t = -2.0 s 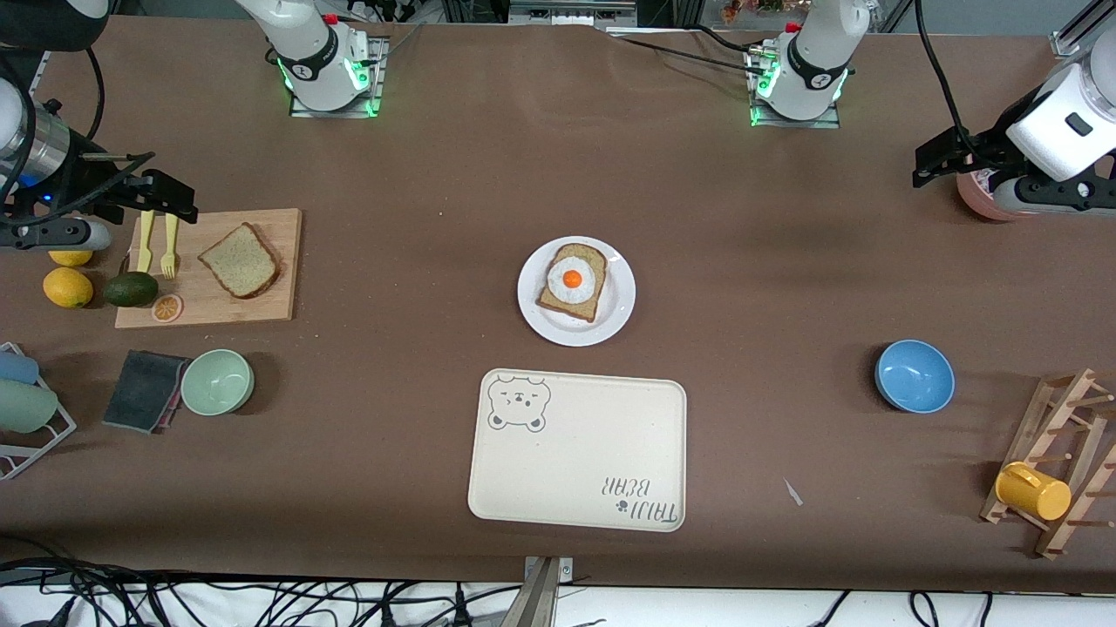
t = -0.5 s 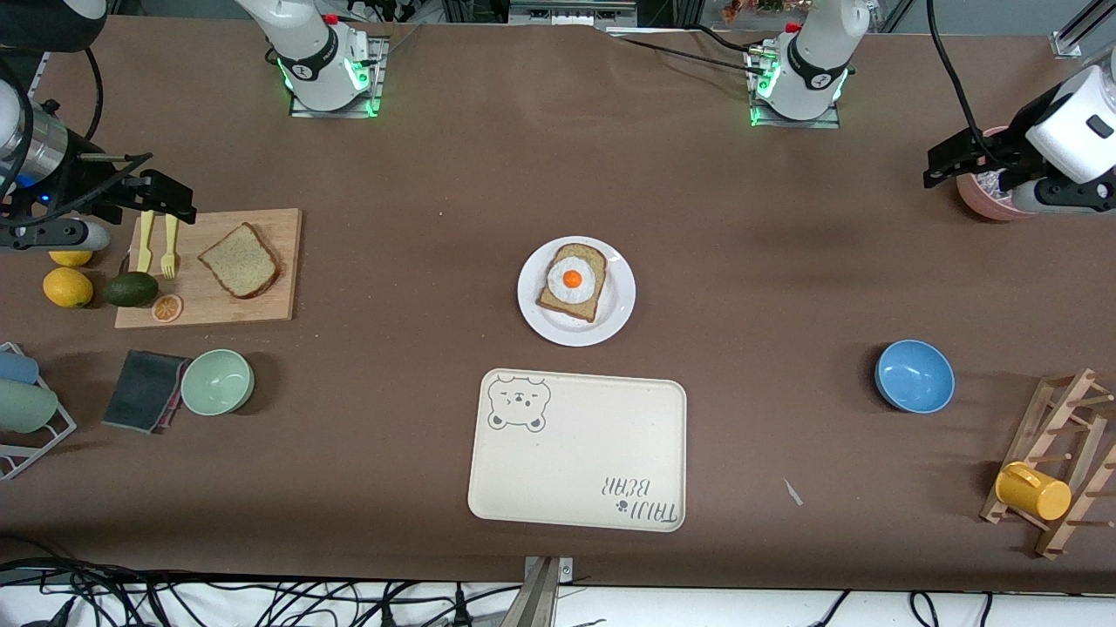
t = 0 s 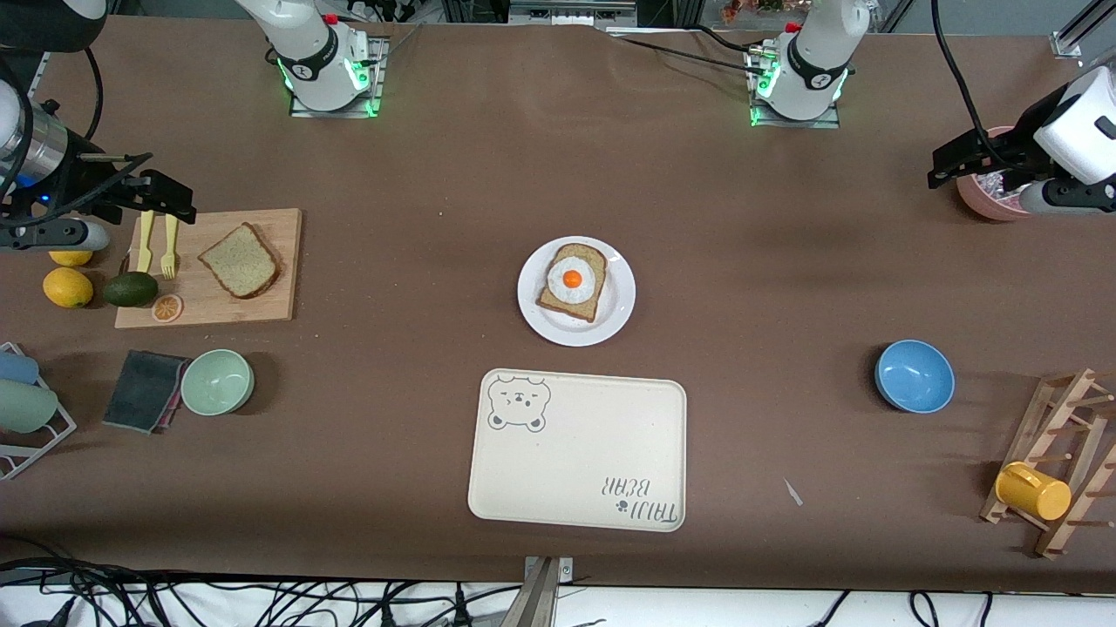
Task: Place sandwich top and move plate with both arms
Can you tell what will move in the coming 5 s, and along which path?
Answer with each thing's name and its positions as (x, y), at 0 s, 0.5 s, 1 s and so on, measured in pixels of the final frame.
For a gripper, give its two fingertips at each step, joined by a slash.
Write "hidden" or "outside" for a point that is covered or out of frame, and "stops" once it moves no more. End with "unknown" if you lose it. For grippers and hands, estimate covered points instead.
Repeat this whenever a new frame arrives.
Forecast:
robot's right gripper: (123, 218)/(190, 217) (123, 218)/(190, 217) (123, 218)/(190, 217) (148, 248)/(212, 247) (190, 279)/(248, 277) (220, 269)/(273, 271) (239, 264)/(287, 266) (257, 266)/(289, 267) (265, 269)/(275, 269) (259, 270)/(263, 270) (273, 246)/(277, 246)

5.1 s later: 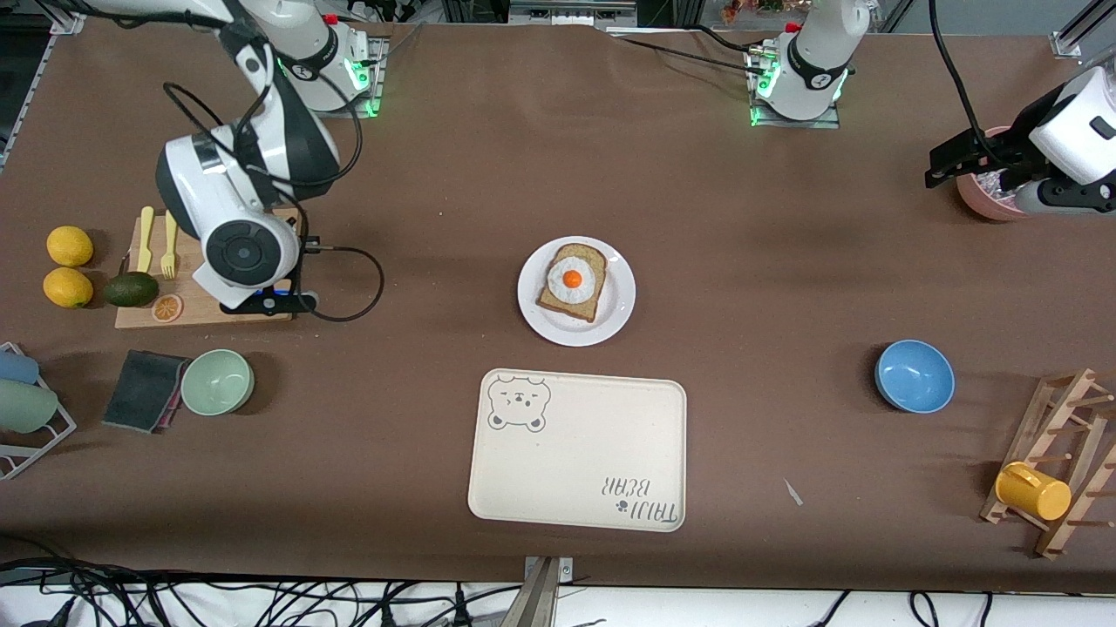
plain bread slice: hidden hidden (483, 238) (543, 261) (560, 269) (569, 274) stops
robot's left gripper: (929, 180)/(998, 183) (929, 180)/(998, 183) (929, 180)/(998, 183) (930, 180)/(999, 183) (930, 180)/(999, 183) (930, 180)/(999, 183) (930, 180)/(999, 183) (929, 180)/(997, 183) (923, 188)/(991, 192) (923, 203)/(990, 206) (880, 245)/(938, 247)
robot's right gripper: (278, 241)/(281, 241) (369, 219)/(373, 218) (514, 216)/(517, 215) (560, 239)/(563, 238) (582, 245)/(585, 244) (580, 258)/(608, 243) (549, 261)/(596, 241) (421, 252)/(476, 233) (275, 246)/(338, 232) (180, 208)/(247, 208) (147, 196)/(213, 200)

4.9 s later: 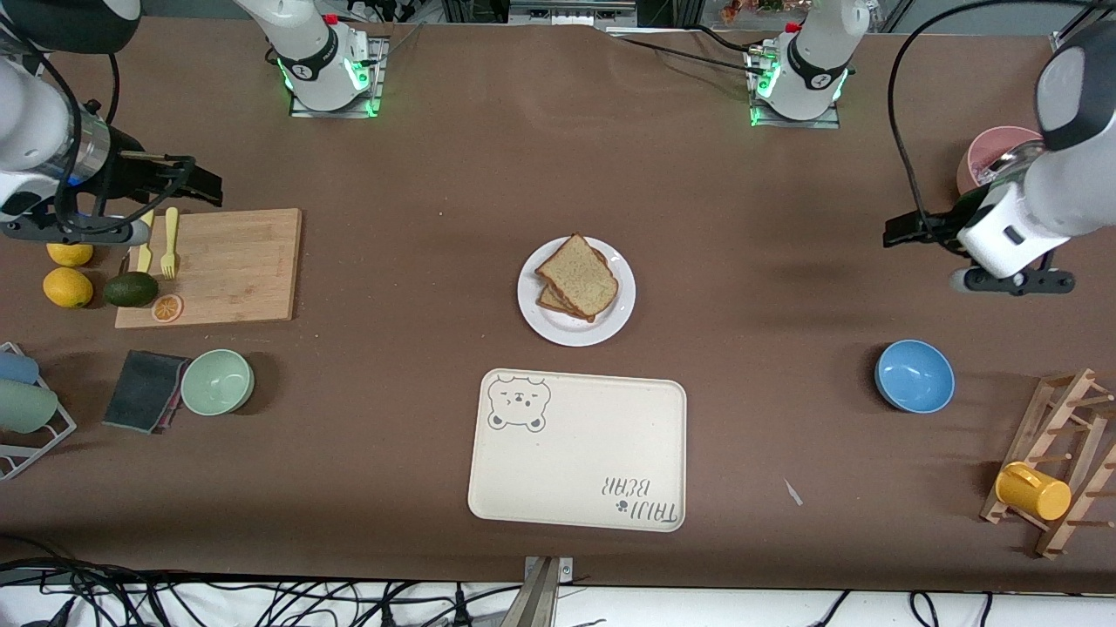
plain bread slice: (577, 275) (577, 275) (577, 275) (577, 275) (577, 275) (577, 275) (577, 275) (582, 275) (580, 278) (574, 285) (567, 298)
white round plate: (575, 291) (575, 291) (575, 291) (575, 291) (575, 291) (575, 291) (575, 291) (578, 289) (576, 292) (571, 299) (565, 312)
bread slice with fried egg: (572, 282) (572, 282) (572, 282) (572, 282) (572, 282) (572, 282) (572, 282) (573, 282) (571, 284) (567, 290) (560, 302)
robot's left gripper: (888, 239)/(947, 241) (838, 267)/(894, 273) (756, 288)/(802, 293) (677, 298)/(715, 298) (625, 289)/(654, 293) (618, 286)/(643, 295) (617, 287)/(631, 292) (618, 287)/(626, 290) (617, 287)/(619, 287) (616, 288)/(617, 288) (609, 299)/(610, 300)
robot's right gripper: (150, 197)/(216, 200) (123, 205)/(188, 210) (118, 220)/(184, 222) stops

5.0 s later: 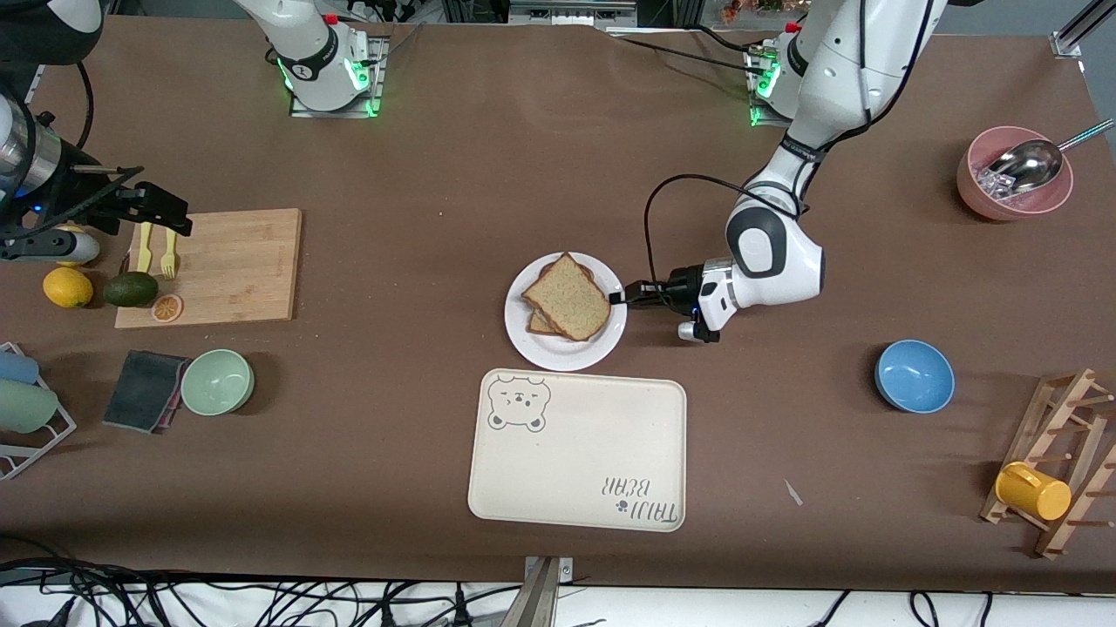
plain bread slice: (567, 298) (564, 323) (576, 396) (572, 414) (567, 429) stops
white round plate: (565, 312) (560, 338) (576, 410) (572, 428) (566, 443) stops
bread slice with fried egg: (560, 301) (553, 328) (569, 401) (565, 420) (559, 434) stops
robot's left gripper: (609, 299)/(610, 299) (609, 321)/(609, 321) (618, 386)/(619, 386) (619, 415)/(620, 414) (598, 415)/(599, 414) (607, 423)/(620, 418) (654, 405)/(678, 403) (748, 351)/(765, 352) (815, 274)/(856, 295) (880, 220)/(935, 249) (934, 166)/(999, 194)

